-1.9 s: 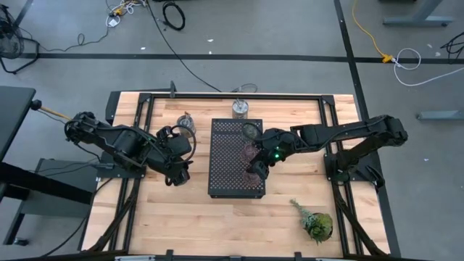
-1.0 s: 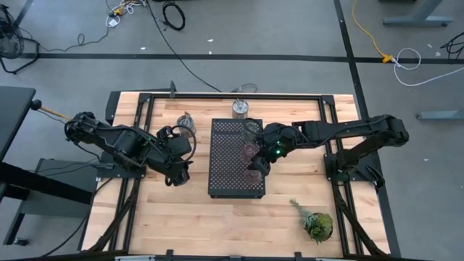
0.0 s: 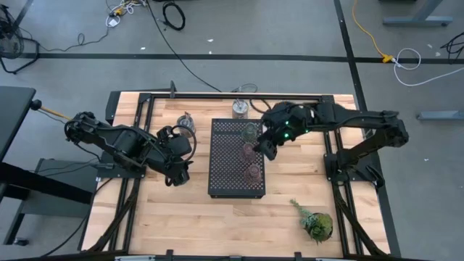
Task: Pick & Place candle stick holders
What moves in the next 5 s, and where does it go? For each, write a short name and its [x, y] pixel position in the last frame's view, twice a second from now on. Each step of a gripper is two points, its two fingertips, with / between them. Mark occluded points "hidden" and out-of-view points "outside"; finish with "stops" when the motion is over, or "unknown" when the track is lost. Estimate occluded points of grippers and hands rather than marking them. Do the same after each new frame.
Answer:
robot's left gripper: [188, 149]/[193, 162] [192, 148]/[197, 161] [198, 132]/[206, 143] [200, 130]/[208, 140] [200, 130]/[208, 141] stops
robot's right gripper: [252, 149]/[257, 141] [257, 116]/[265, 110] [251, 106]/[257, 99] [249, 88]/[256, 82] [255, 84]/[267, 79] [242, 96]/[256, 90] [234, 101]/[246, 94] [222, 88]/[233, 84] [217, 81]/[226, 77] [213, 99]/[220, 89] [226, 99]/[237, 91]

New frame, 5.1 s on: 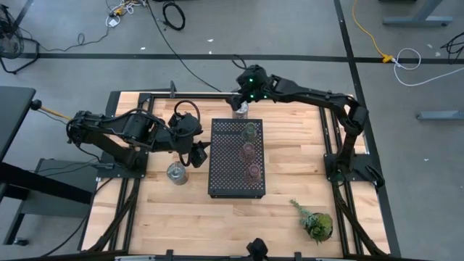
silver and glass candle holder: [240, 112] [240, 112] [240, 112] [240, 111] [240, 110] [240, 109] [240, 108] [240, 108] [242, 109] [247, 111] [251, 111]
robot's right gripper: [226, 100]/[238, 91] [232, 107]/[245, 102] [235, 109]/[248, 102] [234, 110]/[247, 103] [238, 110]/[251, 103] [237, 107]/[251, 100] [244, 103]/[258, 96] [243, 106]/[258, 99] [247, 107]/[262, 100] [255, 108]/[270, 101] [261, 113]/[275, 105]

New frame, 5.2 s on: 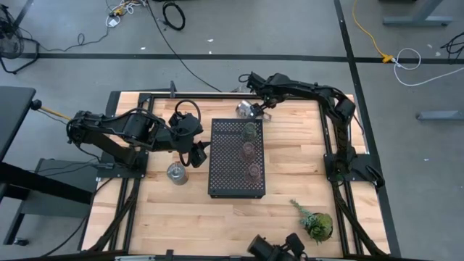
robot's right gripper: [261, 111]/[275, 103] [246, 99]/[259, 92] [244, 106]/[254, 95] [247, 113]/[257, 102] [243, 117]/[253, 107] [246, 119]/[255, 109] [246, 117]/[254, 109] [253, 112]/[253, 112] [251, 111]/[256, 106] [244, 109]/[252, 103] [244, 112]/[253, 105]

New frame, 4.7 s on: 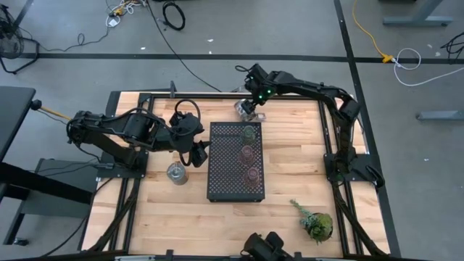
robot's right gripper: [244, 109]/[253, 103] [244, 113]/[253, 106] [243, 114]/[253, 108] [242, 115]/[252, 109] [238, 115]/[248, 110] [238, 118]/[248, 113] [240, 117]/[247, 113] [246, 116]/[250, 114] [263, 119]/[266, 116] [267, 116]/[269, 114] [269, 104]/[271, 103]

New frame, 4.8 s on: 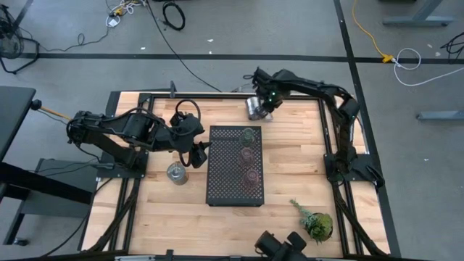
robot's right gripper: [269, 111]/[271, 109] [262, 103]/[264, 102] [256, 104]/[258, 103] [259, 104]/[263, 102] [252, 104]/[262, 100] [245, 100]/[258, 96] [245, 104]/[257, 99] [247, 109]/[261, 107] [248, 112]/[263, 111] [250, 108]/[264, 109] [257, 113]/[272, 110]

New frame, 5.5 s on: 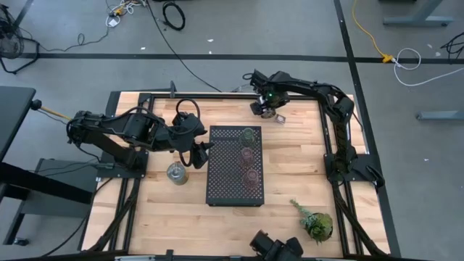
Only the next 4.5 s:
silver and glass candle holder: [270, 110] [266, 110] [263, 110] [259, 108] [259, 108] [259, 107] [265, 105] [273, 103] stops
robot's left gripper: [207, 132]/[214, 144] [207, 132]/[214, 143] [207, 132]/[214, 143] [207, 133]/[214, 144] [207, 133]/[214, 144] [207, 133]/[214, 144] [207, 133]/[214, 144] [207, 132]/[214, 143] [206, 127]/[213, 138] [209, 109]/[218, 119]
robot's right gripper: [260, 115]/[274, 110] [258, 120]/[270, 111] [253, 115]/[267, 109] [249, 111]/[263, 105] [250, 114]/[264, 108] [254, 115]/[266, 110] [261, 116]/[272, 109] [273, 110]/[283, 101] [284, 108]/[292, 96] [279, 108]/[286, 93]

